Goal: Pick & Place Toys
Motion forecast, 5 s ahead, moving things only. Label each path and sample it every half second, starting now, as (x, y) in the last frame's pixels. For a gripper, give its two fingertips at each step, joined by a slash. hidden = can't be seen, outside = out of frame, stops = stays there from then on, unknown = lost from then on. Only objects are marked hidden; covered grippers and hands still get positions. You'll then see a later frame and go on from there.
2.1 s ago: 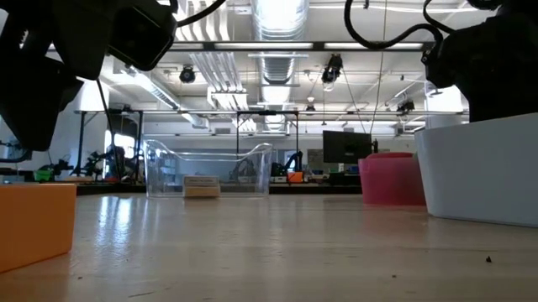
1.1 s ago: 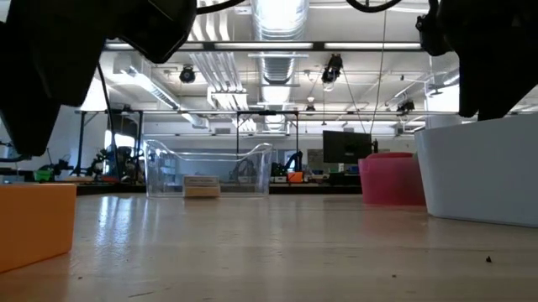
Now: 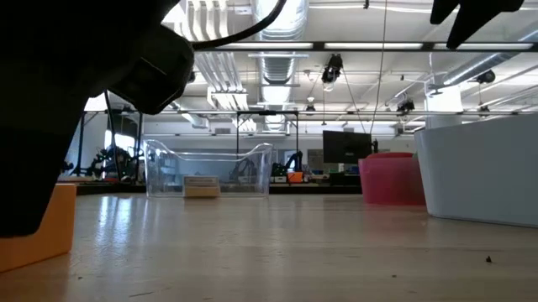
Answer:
orange block: (30, 226) (13, 221) (17, 215) (70, 154) (166, 37) hidden hidden hidden hidden hidden hidden
robot's left gripper: outside/(13, 233) outside outside (85, 198)/(102, 186) (208, 52)/(224, 26) outside outside outside outside outside outside
robot's right gripper: (434, 27)/(451, 49) (434, 25)/(450, 48) (434, 25)/(450, 48) (433, 24)/(450, 48) outside/(435, 11) outside outside outside outside outside outside

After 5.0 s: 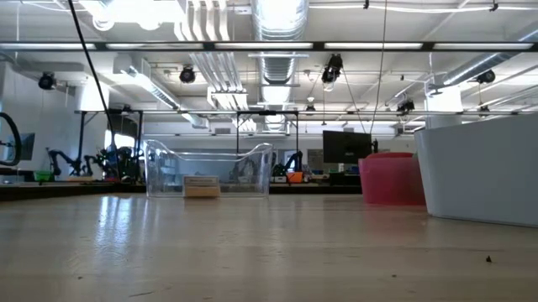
orange block: hidden hidden hidden hidden (501, 37) (518, 96) hidden hidden hidden hidden hidden
robot's left gripper: outside outside outside (176, 25)/outside (118, 83)/(146, 56) (95, 103)/(124, 75) (99, 102)/(128, 74) (99, 102)/(128, 74) (81, 117)/(112, 93) (62, 116)/(88, 88) (40, 111)/(61, 79)
robot's right gripper: outside outside outside outside (479, 32)/(485, 47) (516, 92)/(521, 104) outside outside outside outside outside

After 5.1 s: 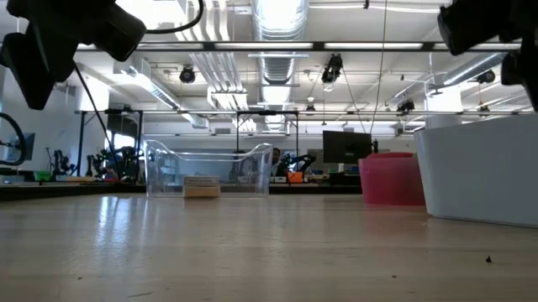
white and green toy: hidden hidden hidden hidden hidden hidden hidden (57, 99) (176, 21) hidden hidden
robot's left gripper: (36, 109)/(55, 76) (4, 123)/(11, 102) outside outside outside outside outside outside/(1, 157) (182, 31)/(194, 4) outside outside
robot's right gripper: outside (527, 35)/(509, 74) (528, 65)/(504, 92) outside/(510, 86) outside/(518, 72) outside/(508, 60) (536, 12)/(503, 56) outside/(448, 15) outside outside outside

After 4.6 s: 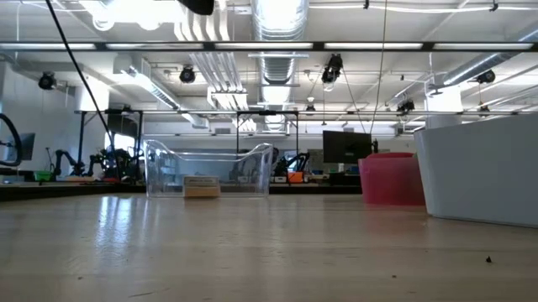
robot's right gripper: outside outside outside outside outside outside outside outside outside (524, 38)/(526, 55) (535, 109)/outside

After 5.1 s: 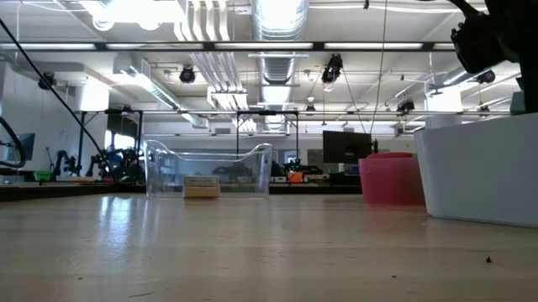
white and green toy: (524, 107) (529, 117) hidden hidden hidden hidden hidden hidden hidden hidden hidden
robot's left gripper: outside outside outside outside outside outside outside outside outside outside (150, 10)/(150, 7)
robot's right gripper: (536, 118)/outside outside outside outside outside (522, 24)/(517, 43) outside outside outside outside outside

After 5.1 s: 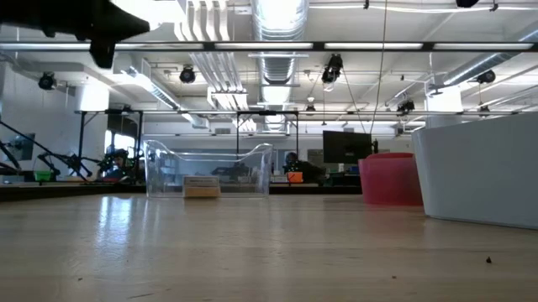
robot's left gripper: (150, 24)/(149, 21) (147, 63)/(147, 61) (141, 73)/(141, 71) (143, 83)/(142, 81) (143, 106)/(142, 104) (143, 110)/(142, 108) stops
robot's right gripper: outside outside outside (448, 18)/(447, 18) (443, 39)/(442, 40) stops

